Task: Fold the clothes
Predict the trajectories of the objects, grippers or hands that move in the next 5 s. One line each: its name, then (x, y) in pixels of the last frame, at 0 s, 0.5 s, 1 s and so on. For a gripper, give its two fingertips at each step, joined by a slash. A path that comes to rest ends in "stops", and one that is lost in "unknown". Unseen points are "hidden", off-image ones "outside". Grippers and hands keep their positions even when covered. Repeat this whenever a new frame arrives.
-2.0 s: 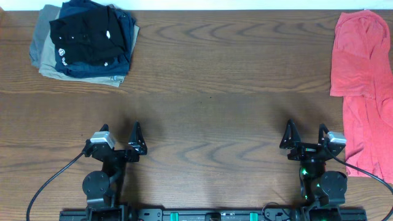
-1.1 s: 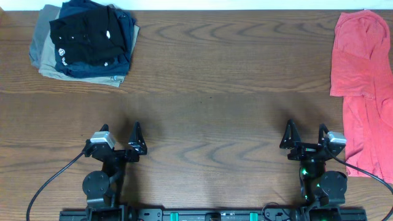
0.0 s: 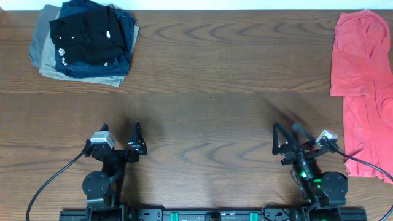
red t-shirt: (367, 93) (367, 93) (367, 93) (367, 93) (367, 93) (367, 93) (368, 94) (367, 94) (358, 93) (319, 99) (274, 112)
robot's right gripper: (277, 124)/(294, 125) (284, 125)/(301, 114) (293, 69)/(324, 77) (320, 52)/(353, 57) (329, 73)/(348, 77) (324, 85)/(343, 88) (328, 89)/(340, 92) (335, 91)/(335, 91) (303, 55)/(303, 55) (194, 68)/(194, 68) (147, 110)/(151, 107)

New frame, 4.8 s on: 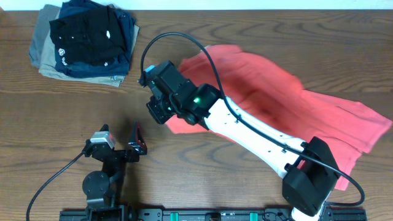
red t-shirt: (279, 112) (266, 114) stops
robot's right gripper: (151, 103)/(151, 103) (143, 120)/(168, 101) (220, 96)/(251, 90) (277, 101)/(310, 111) (323, 133)/(349, 158) (339, 149)/(358, 179) (350, 162)/(359, 194) (339, 168)/(343, 198) (339, 171)/(342, 196) (338, 181)/(339, 184) (358, 172)/(358, 172)

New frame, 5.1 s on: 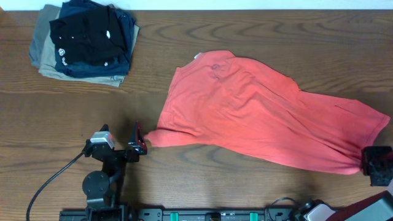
red t-shirt: (264, 115) (263, 114) (263, 114) (263, 114) (263, 114) (263, 114) (263, 114) (263, 114) (262, 115) (258, 120) (249, 131)
robot's left gripper: (108, 125)/(137, 123) (108, 125)/(137, 123) (124, 125)/(148, 126) (117, 131)/(146, 124) (126, 140)/(152, 129) (136, 138)/(161, 130) (139, 131)/(162, 127) (144, 135)/(159, 133) (153, 139)/(154, 139) (148, 140)/(149, 140) (130, 121)/(131, 121)
robot's right gripper: (363, 169)/(363, 169) (356, 161)/(356, 161) (351, 156)/(351, 156) (351, 156)/(351, 156) (350, 155)/(351, 156) (351, 155)/(351, 156) (350, 156)/(350, 156) (350, 156)/(350, 156) (350, 156)/(350, 156) (348, 155)/(348, 155) (365, 119)/(365, 119)

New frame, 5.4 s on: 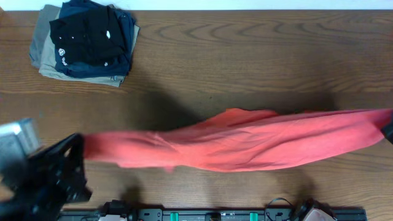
red t-shirt: (243, 140) (245, 119) (244, 96) (242, 72) (240, 63) (237, 75) (239, 91) (238, 104) (236, 113) (236, 110) (237, 109)
robot's left gripper: (81, 130)/(82, 130) (104, 58)/(105, 57) outside outside (125, 63)/(126, 62) (118, 72)/(118, 71) (125, 126)/(126, 125) (125, 154)/(126, 154) (128, 161)/(128, 161) (126, 140)/(127, 140) (125, 142)/(126, 142)
robot's right gripper: outside outside outside outside (358, 71)/(358, 71) (376, 90)/(376, 90) (383, 107)/(383, 107) (377, 134)/(377, 134) (374, 140)/(374, 140) (372, 148)/(372, 148) (369, 158)/(369, 158)

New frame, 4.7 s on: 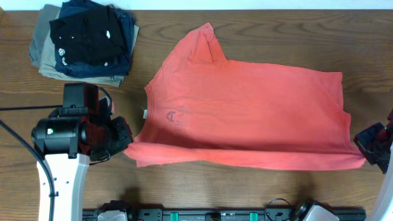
robot's left gripper: (127, 139)/(128, 139) (125, 139)/(126, 138) (127, 127)/(128, 126) (129, 124)/(130, 123) (130, 114)/(131, 113) (137, 109)/(138, 108) (144, 102)/(145, 102) (132, 107)/(157, 96) (134, 131)/(158, 121) (161, 146)/(175, 142) (165, 143)/(177, 138)
robot's right gripper: (369, 156)/(369, 156) (368, 159)/(368, 160) (364, 164)/(365, 165) (359, 166)/(360, 167) (360, 160)/(361, 161) (361, 152)/(362, 154) (357, 147)/(358, 148) (342, 130)/(358, 157) (331, 116)/(349, 143) (319, 118)/(337, 143) (319, 119)/(338, 143)

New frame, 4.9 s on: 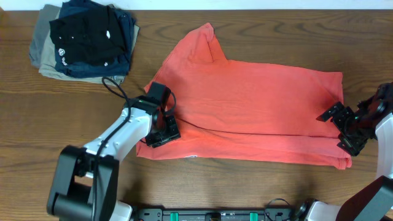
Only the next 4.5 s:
robot's left gripper: (166, 142)/(178, 137) (167, 142)/(173, 139) (166, 145)/(170, 143) (157, 149)/(166, 146) (164, 147)/(168, 145) (166, 146)/(166, 146) (164, 146)/(165, 146) (170, 129)/(171, 129) (175, 116)/(175, 116) (179, 105)/(182, 105)

